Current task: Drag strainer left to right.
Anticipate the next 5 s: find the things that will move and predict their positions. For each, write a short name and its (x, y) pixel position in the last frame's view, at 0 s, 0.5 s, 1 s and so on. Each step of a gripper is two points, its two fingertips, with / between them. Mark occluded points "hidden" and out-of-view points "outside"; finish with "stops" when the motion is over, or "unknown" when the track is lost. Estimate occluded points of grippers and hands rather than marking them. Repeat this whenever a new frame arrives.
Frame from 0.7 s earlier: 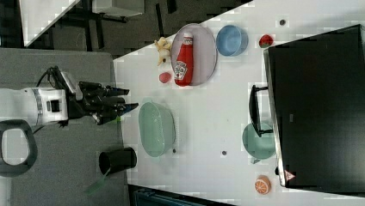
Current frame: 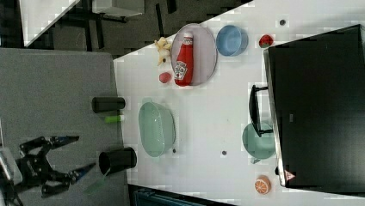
green oval strainer: (157, 129) (157, 129) (157, 129) (157, 129) (157, 129) (159, 129) (163, 130) (168, 131) (176, 127) (185, 124) (196, 123)
robot gripper: (79, 138)/(96, 164) (100, 134)/(111, 158) (120, 130)/(125, 151) (139, 123)/(142, 142) (156, 119)/(158, 140) (163, 118)/(166, 140) (167, 118)/(170, 141) (172, 118)/(174, 142) (181, 111)/(183, 136) (192, 107)/(194, 133) (203, 105)/(206, 131)

